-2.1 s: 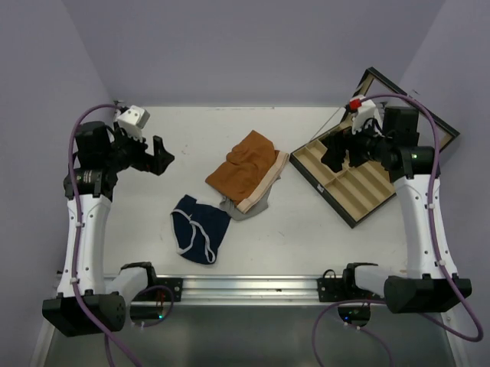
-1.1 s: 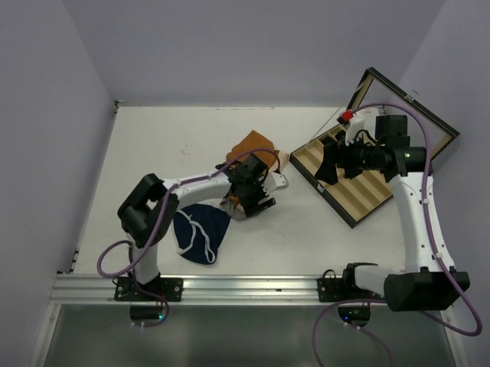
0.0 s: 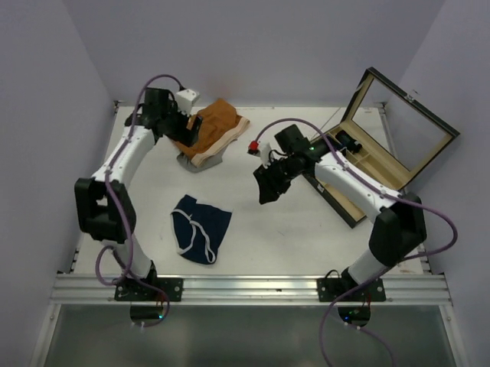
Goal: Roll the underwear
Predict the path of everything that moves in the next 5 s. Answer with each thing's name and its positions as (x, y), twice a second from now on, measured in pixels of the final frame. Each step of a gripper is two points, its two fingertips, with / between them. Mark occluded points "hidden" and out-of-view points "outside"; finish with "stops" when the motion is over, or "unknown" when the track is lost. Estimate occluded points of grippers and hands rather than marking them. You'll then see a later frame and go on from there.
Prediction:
navy underwear with white trim: (201, 229) (201, 229) (201, 229) (201, 227) (204, 222) (217, 225) (217, 225) (217, 225) (219, 219) (223, 187) (231, 203)
robot's left gripper: (179, 130)/(198, 141) (176, 195)/(188, 202) (177, 197)/(188, 203) (182, 202)/(187, 204) (185, 196)/(185, 196) (178, 196)/(185, 201) (184, 185)/(191, 189) (187, 189)/(193, 193) (194, 191)/(194, 191) (186, 156)/(186, 156) (184, 176)/(184, 176)
robot's right gripper: (261, 201)/(267, 194) (222, 215)/(225, 212) (206, 208)/(211, 205) (209, 211)/(209, 211) (229, 194)/(229, 194) (269, 220)/(278, 213) (260, 209)/(268, 206) (258, 212)/(265, 211) (262, 210)/(262, 210) (265, 170)/(265, 170) (284, 194)/(284, 194)

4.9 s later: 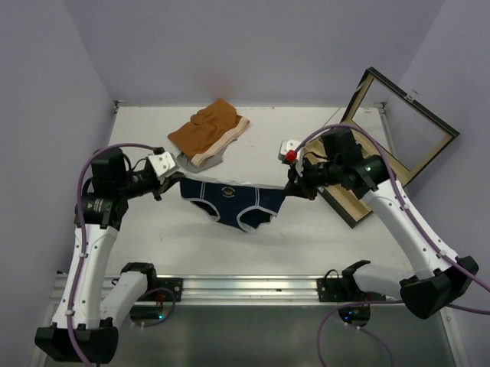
navy underwear with white trim: (232, 202) (227, 210) (227, 211) (227, 211) (228, 209) (231, 209) (230, 209) (230, 209) (230, 210) (230, 215) (230, 215)
robot's left gripper: (184, 175)/(184, 175) (187, 176)/(192, 180) (182, 178)/(190, 184) (188, 197)/(196, 204) (183, 199)/(191, 206) (180, 197)/(189, 204) (184, 188)/(193, 198) (215, 211)/(216, 217) (230, 238)/(229, 244) (224, 243)/(223, 249) (229, 238)/(228, 245)
robot's right gripper: (283, 192)/(284, 191) (269, 197)/(273, 190) (264, 208)/(267, 204) (264, 212)/(267, 208) (268, 212)/(268, 211) (275, 216)/(276, 215) (266, 209)/(268, 205) (260, 206)/(260, 205) (263, 213)/(263, 213) (265, 198)/(266, 198) (272, 215)/(272, 215)

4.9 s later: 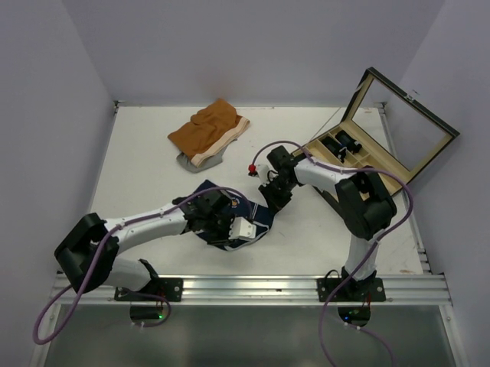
robot's left gripper: (230, 237)/(228, 244) (224, 247)/(222, 254) (223, 203)/(224, 213) (205, 205)/(208, 210) (229, 188)/(232, 193) (223, 165)/(227, 172) (229, 172)/(233, 179) (230, 178)/(233, 182) (232, 179)/(232, 179) (231, 172)/(231, 172) (229, 174)/(229, 174)
robot's right gripper: (272, 214)/(272, 214) (274, 223)/(274, 223) (257, 208)/(257, 208) (258, 226)/(258, 226) (250, 223)/(251, 221) (251, 182)/(254, 179) (252, 185)/(257, 180) (250, 181)/(254, 176) (250, 179)/(251, 179) (251, 172)/(252, 172) (255, 175)/(255, 175)

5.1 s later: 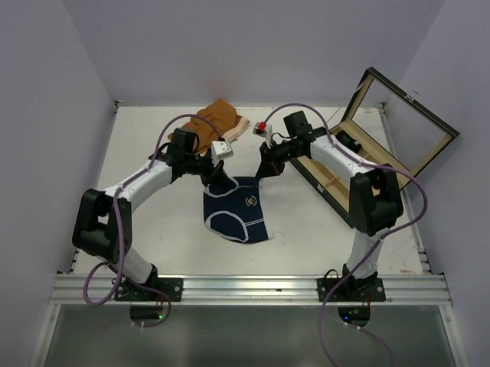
navy underwear with white trim: (235, 209) (240, 222) (243, 228) (244, 234) (243, 233) (236, 222) (231, 213) stops
robot's left gripper: (229, 179)/(229, 179) (233, 214)/(233, 214) (235, 232)/(235, 232) (235, 248)/(235, 250) (242, 218)/(242, 223) (222, 202)/(223, 203) (218, 180)/(221, 185) (246, 206)/(249, 214) (251, 216)/(253, 225) (256, 218)/(256, 218) (262, 220)/(262, 220)
robot's right gripper: (257, 177)/(257, 177) (265, 212)/(265, 212) (267, 233)/(267, 233) (270, 242)/(270, 238) (267, 229)/(267, 228) (252, 211)/(253, 211) (263, 196)/(263, 196) (265, 218)/(265, 218) stops

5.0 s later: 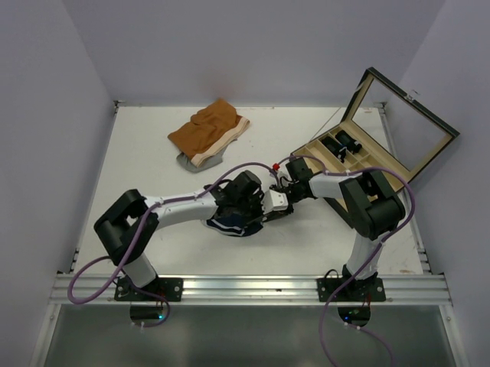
robot's left gripper: (262, 220)/(262, 220) (262, 226)/(263, 230) (260, 201)/(263, 211) (186, 184)/(190, 193) (193, 199)/(193, 208) (199, 201)/(199, 208) (198, 204)/(198, 204) (196, 216)/(196, 216) (195, 213)/(195, 213) stops
robot's right gripper: (263, 220)/(264, 220) (269, 221)/(269, 221) (264, 209)/(264, 209) (234, 214)/(236, 213) (242, 186)/(244, 185) (250, 190)/(252, 189) (256, 193)/(256, 193) (255, 195)/(258, 194) (249, 190)/(254, 188) (246, 194)/(249, 193) (250, 195)/(250, 195)

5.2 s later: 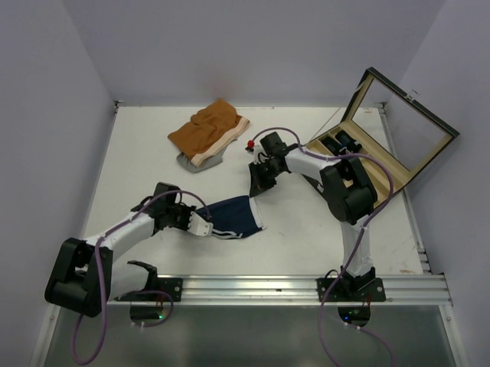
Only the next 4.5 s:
robot's left gripper: (191, 215)/(190, 215) (192, 200)/(191, 207) (210, 208)/(210, 213) (235, 235)/(233, 240) (235, 232)/(234, 238) (235, 233)/(235, 233) (242, 231)/(242, 231) (242, 233)/(241, 240) (221, 215)/(222, 221) (215, 209)/(216, 215)
robot's right gripper: (252, 195)/(252, 195) (251, 196)/(258, 194) (251, 183)/(252, 182) (255, 196)/(257, 196) (257, 200)/(259, 199) (257, 200)/(260, 199) (258, 199)/(261, 198) (255, 197)/(257, 195) (251, 207)/(251, 206) (250, 228)/(251, 228)

